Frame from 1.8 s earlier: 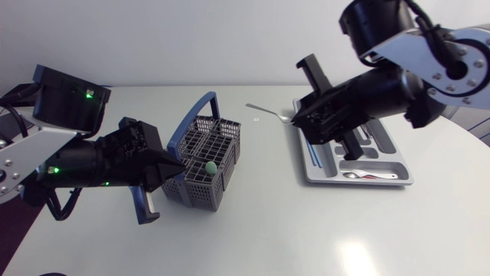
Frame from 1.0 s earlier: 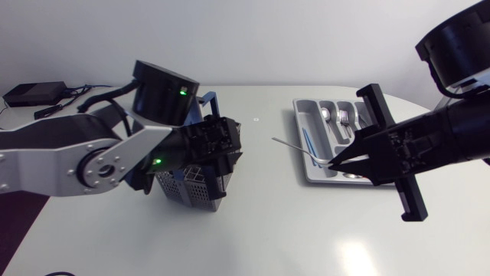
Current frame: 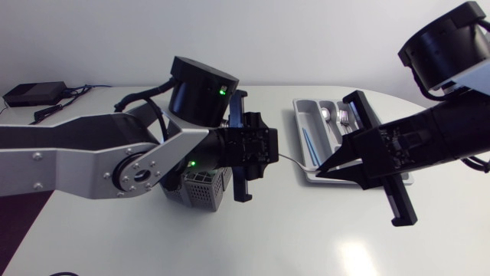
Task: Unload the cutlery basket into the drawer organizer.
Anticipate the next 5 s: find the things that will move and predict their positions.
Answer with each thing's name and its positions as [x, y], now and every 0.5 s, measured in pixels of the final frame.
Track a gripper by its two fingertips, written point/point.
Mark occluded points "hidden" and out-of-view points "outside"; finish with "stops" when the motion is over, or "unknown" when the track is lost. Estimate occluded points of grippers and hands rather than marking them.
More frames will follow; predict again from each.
large metal spoon: [293, 161] [295, 159] [296, 151] [292, 122] [296, 112] [299, 101] [301, 96] [301, 97] [302, 100] [317, 106] [347, 120]
robot's left gripper: [273, 142]/[274, 160] [276, 156]/[275, 159] [273, 160]/[272, 160] [271, 146]/[271, 146] [281, 130]/[281, 130] [288, 128]/[288, 128] [289, 142]/[289, 142] [287, 136]/[287, 136] [286, 136]/[287, 140] [256, 108]/[268, 134] [231, 120]/[247, 151]
robot's right gripper: [316, 178]/[316, 178] [318, 176]/[318, 175] [322, 169]/[317, 140] [321, 138]/[325, 96] [307, 135]/[312, 107] [295, 125]/[298, 106] [289, 115]/[291, 102] [286, 113]/[287, 108] [286, 116]/[286, 116] [307, 108]/[307, 108] [343, 129]/[343, 129]

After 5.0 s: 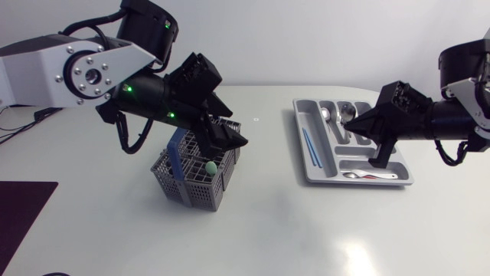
large metal spoon: [347, 120] [369, 149] [374, 163] [368, 167] [364, 169] stops
small green spoon: [211, 176] [211, 176] [211, 176] [211, 176] [211, 176] [211, 176] [211, 176] [211, 176] [212, 168] [214, 155] [232, 149]
robot's left gripper: [231, 120]/[247, 151] [220, 122]/[234, 155] [216, 129]/[228, 162] [212, 130]/[222, 166] [203, 135]/[207, 178] [199, 154]/[187, 196] [211, 160]/[197, 193] [214, 168]/[209, 180] [205, 176]/[205, 178] [202, 160]/[202, 160] [211, 158]/[211, 159]
robot's right gripper: [343, 129]/[343, 129] [372, 155]/[372, 155] [375, 170]/[375, 170] [373, 172]/[375, 159] [374, 160]/[384, 134] [361, 172]/[369, 144] [355, 178]/[363, 150] [355, 181]/[362, 153] [354, 180]/[362, 151] [354, 183]/[363, 151] [338, 181]/[351, 143]

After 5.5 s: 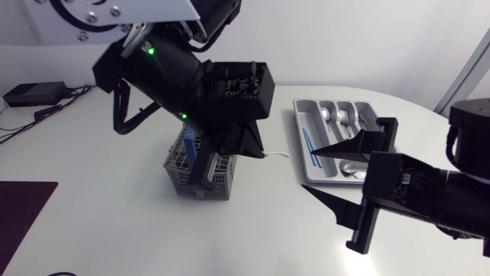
small green spoon: [273, 153] [284, 159] [287, 163] [304, 165] [340, 164] [358, 162] [363, 160] [369, 158] [368, 165] [360, 172] [360, 172]
robot's left gripper: [260, 164]/[260, 164] [268, 168]/[268, 169] [270, 171]/[270, 171] [262, 132]/[258, 167] [236, 134]/[242, 166] [225, 158]/[226, 163] [220, 166]/[220, 169] [219, 127]/[226, 152] [195, 127]/[206, 161] [171, 138]/[186, 176] [162, 175]/[170, 196]
robot's right gripper: [301, 188]/[311, 154] [284, 174]/[290, 152] [279, 165]/[280, 161] [293, 169]/[293, 169] [341, 160]/[341, 160] [355, 162]/[355, 162] [357, 164]/[357, 164] [368, 157]/[368, 157] [368, 170]/[372, 162] [348, 161]/[361, 133] [292, 136]/[300, 119]

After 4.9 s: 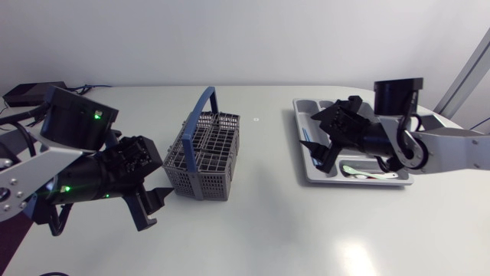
gray cutlery basket with blue handle: [204, 150] [204, 150] [204, 150] [205, 149] [208, 151] [208, 152] [210, 155] [217, 159] stops
robot's left gripper: [161, 168]/[173, 197] [167, 181]/[169, 186] [167, 180]/[169, 182] [167, 177]/[169, 180] [163, 164]/[165, 166] [159, 161]/[161, 163] [162, 165]/[164, 168] [162, 154]/[164, 156] [158, 152]/[160, 154] [167, 160]/[168, 162] [169, 156]/[170, 159]
robot's right gripper: [300, 144]/[312, 119] [259, 122]/[260, 120] [240, 112]/[240, 112] [230, 128]/[230, 128] [229, 157]/[229, 157] [244, 129]/[244, 129] [242, 136]/[242, 136] [226, 162]/[226, 162] [276, 129]/[276, 129] [268, 149]/[268, 149] [267, 165]/[267, 165]

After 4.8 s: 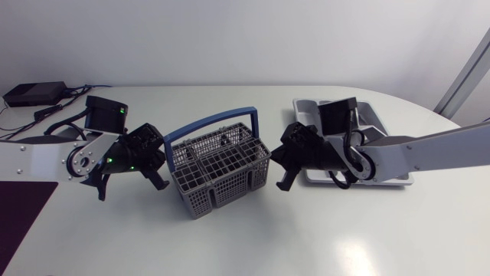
robot's left gripper: [168, 161]/[169, 164] [171, 147]/[172, 148] [170, 138]/[172, 139] [170, 151]/[172, 153] [165, 149]/[166, 150] [145, 142]/[147, 144] [116, 128]/[131, 138] [86, 124]/[121, 139] [63, 125]/[105, 137] [58, 145]/[102, 154] [61, 165]/[105, 170]
robot's right gripper: [267, 157]/[267, 157] [265, 170]/[265, 170] [262, 174]/[262, 174] [264, 170]/[264, 170] [265, 166]/[265, 166] [284, 150]/[284, 150] [338, 137]/[354, 126] [378, 136]/[423, 119] [416, 139]/[471, 132] [410, 153]/[463, 149] [392, 166]/[439, 164]

